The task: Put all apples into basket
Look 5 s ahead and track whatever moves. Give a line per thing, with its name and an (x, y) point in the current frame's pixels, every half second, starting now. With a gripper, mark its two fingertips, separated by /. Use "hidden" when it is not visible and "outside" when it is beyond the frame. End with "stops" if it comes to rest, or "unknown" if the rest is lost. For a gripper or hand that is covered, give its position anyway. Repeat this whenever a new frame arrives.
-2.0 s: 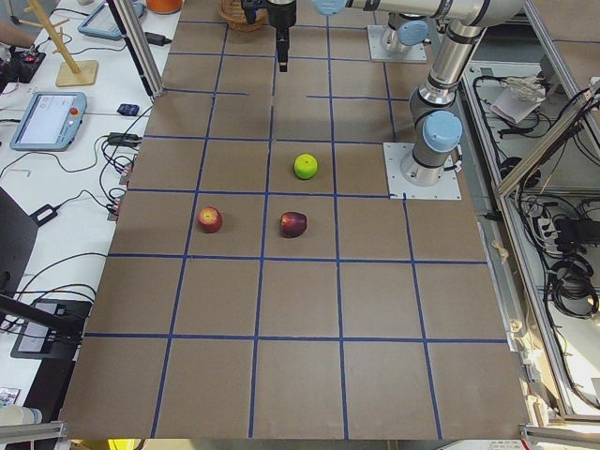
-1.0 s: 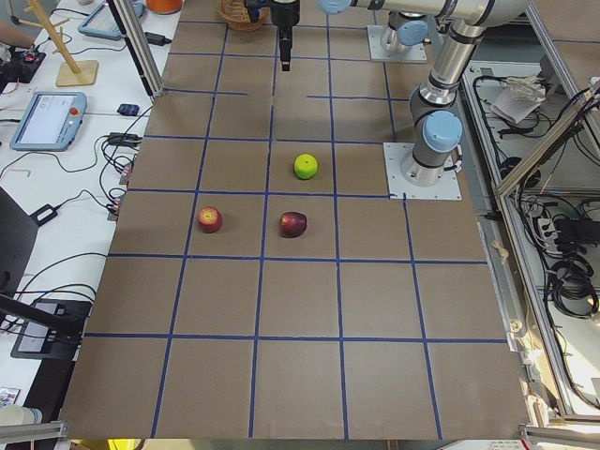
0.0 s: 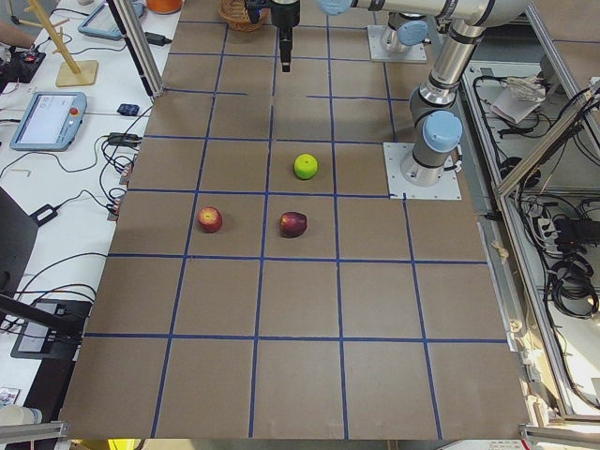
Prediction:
green apple: (306, 167) (306, 167) (306, 167) (306, 167) (306, 167) (306, 167) (305, 167) (303, 166) (297, 148) (287, 116) (280, 92)
robot's left gripper: (286, 73)/(287, 55) (286, 73)/(287, 55) (287, 78)/(288, 60) (291, 124)/(294, 105) (305, 151)/(307, 131) (302, 165)/(304, 146) (304, 173)/(306, 154) (301, 176)/(303, 158) (289, 164)/(287, 147) (281, 123)/(275, 108) (281, 98)/(275, 84)

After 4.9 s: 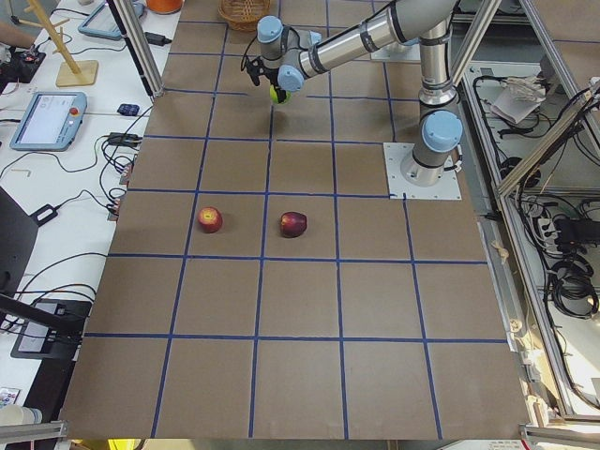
green apple: (279, 93) (280, 92) (281, 91) hidden hidden (281, 89) (278, 64) (275, 35) (271, 7) hidden hidden
dark red apple: (293, 224) (293, 224) (293, 224) (293, 224) (293, 224) (293, 224) (290, 219) (287, 213) (283, 207) (283, 162) (283, 117)
robot's left gripper: (281, 101)/(274, 87) (280, 95)/(272, 79) (269, 104)/(264, 86) (266, 151)/(270, 133) (274, 208)/(280, 186) (290, 231)/(293, 207) (293, 237)/(296, 215) (291, 236)/(293, 215) (280, 215)/(283, 198) (277, 170)/(277, 153) (282, 120)/(277, 106)
robot's right gripper: outside (264, 1)/outside (262, 14)/(265, 1) (265, 47)/(269, 33) (271, 80)/(274, 67) (277, 93)/(279, 79) (277, 98)/(279, 84) (271, 71)/(274, 60) (263, 11)/outside outside outside

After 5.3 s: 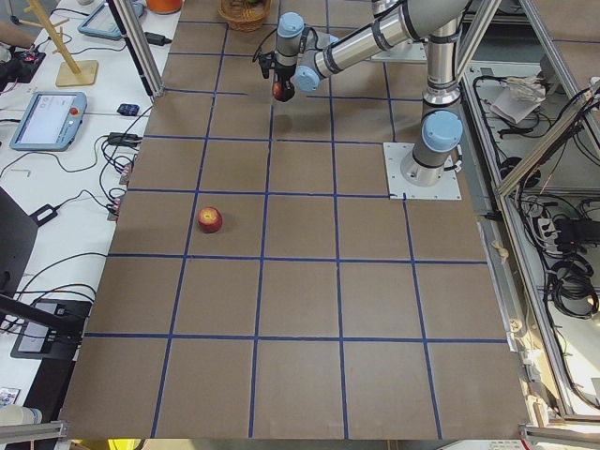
dark red apple: (283, 91) (279, 87) (276, 83) (275, 83) (276, 84) (277, 84) (277, 84) (277, 84) (273, 61) (269, 33) hidden
red-yellow apple: (210, 220) (210, 220) (210, 220) (210, 220) (210, 220) (210, 220) (210, 220) (210, 220) (217, 206) (224, 188) (238, 155)
robot's left gripper: (284, 104)/(279, 89) (283, 96)/(279, 81) (275, 91)/(271, 74) (253, 104)/(252, 86) (223, 147)/(227, 126) (195, 188)/(204, 168) (195, 218)/(203, 196) (205, 229)/(214, 206) (209, 229)/(216, 208) (219, 211)/(224, 192) (239, 162)/(241, 145)
robot's right gripper: outside outside outside outside (263, 26)/(261, 14) (264, 62)/(260, 49) (270, 80)/(266, 68) (276, 92)/(271, 80) (277, 94)/(272, 82) (269, 62)/(267, 51) (262, 5)/outside

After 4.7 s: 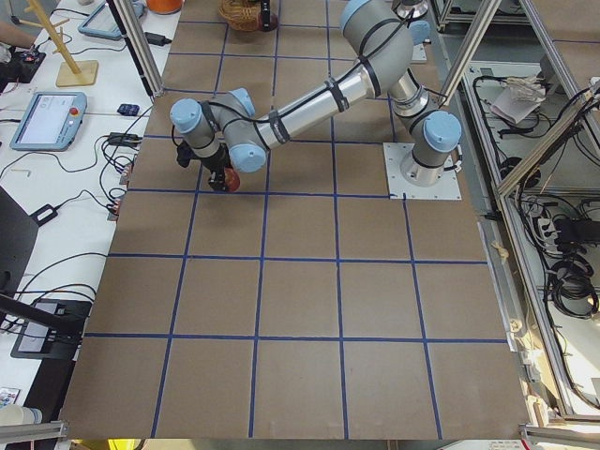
dark red apple: (267, 22) hidden hidden hidden (232, 8) stops
red-yellow apple: (228, 181) (246, 135) (257, 118) (267, 105) (277, 93) stops
robot's left gripper: (227, 192)/(231, 173) (249, 138)/(249, 122) (270, 103)/(267, 90) (281, 98)/(277, 86) (278, 96)/(273, 81) (275, 91)/(272, 75) (291, 84)/(290, 66) (299, 72)/(296, 54) (290, 68)/(287, 50) (287, 68)/(286, 50) (284, 68)/(285, 50)
robot's right gripper: (266, 35)/(265, 24) outside outside outside outside outside (256, 19)/(258, 7) (267, 59)/(272, 48) (273, 84)/(278, 74) (275, 95)/(281, 84) (269, 99)/(273, 90)

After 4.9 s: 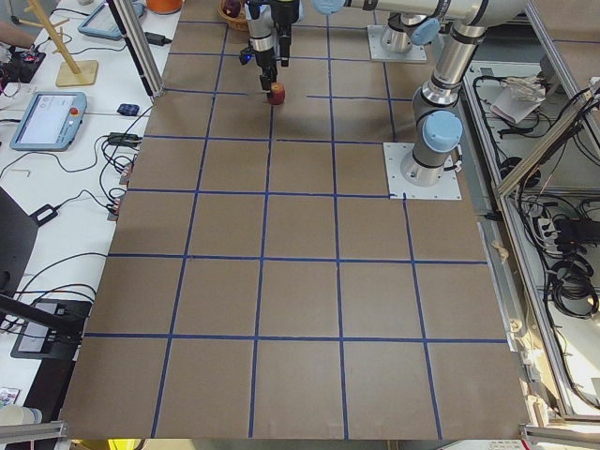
red-yellow apple: (276, 94) hidden hidden hidden hidden hidden hidden (241, 8) stops
robot's right gripper: (270, 99)/(276, 89) (265, 89)/(269, 81) (258, 34)/(262, 25) outside outside outside outside outside outside outside outside

